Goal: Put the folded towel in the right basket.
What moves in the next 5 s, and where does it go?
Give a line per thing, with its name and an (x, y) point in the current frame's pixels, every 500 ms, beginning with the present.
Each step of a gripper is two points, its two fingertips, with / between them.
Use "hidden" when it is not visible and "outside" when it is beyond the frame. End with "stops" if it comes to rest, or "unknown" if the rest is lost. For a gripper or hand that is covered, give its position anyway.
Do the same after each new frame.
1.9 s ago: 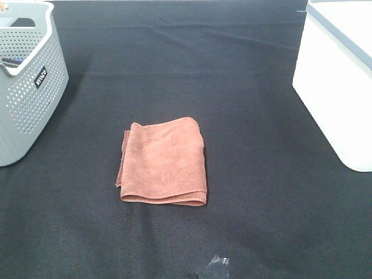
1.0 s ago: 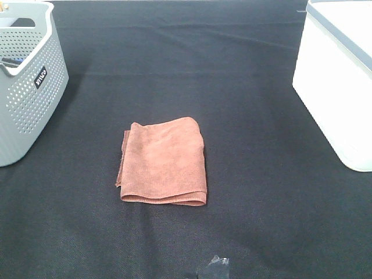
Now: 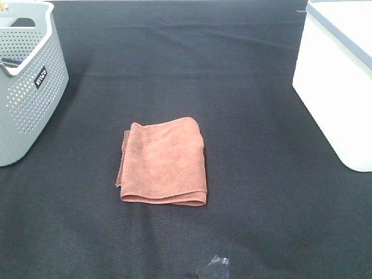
folded salmon towel: (163, 162) (163, 162) (163, 162) (163, 162) (163, 162) (163, 162) (163, 162) (160, 164) (156, 166) (151, 165) (149, 135)
black robot gripper: outside outside outside outside outside (276, 80)/(327, 100) (209, 117)/(250, 135) (169, 135)/(199, 149) (144, 144)/(165, 152) (127, 148)/(141, 152) (126, 144)/(136, 146)

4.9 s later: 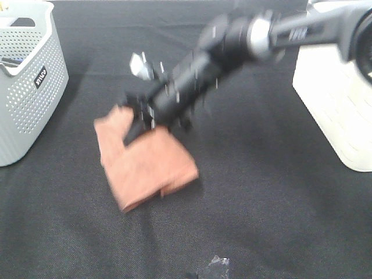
folded salmon towel: (144, 158) (173, 19) hidden hidden hidden hidden hidden hidden hidden hidden hidden

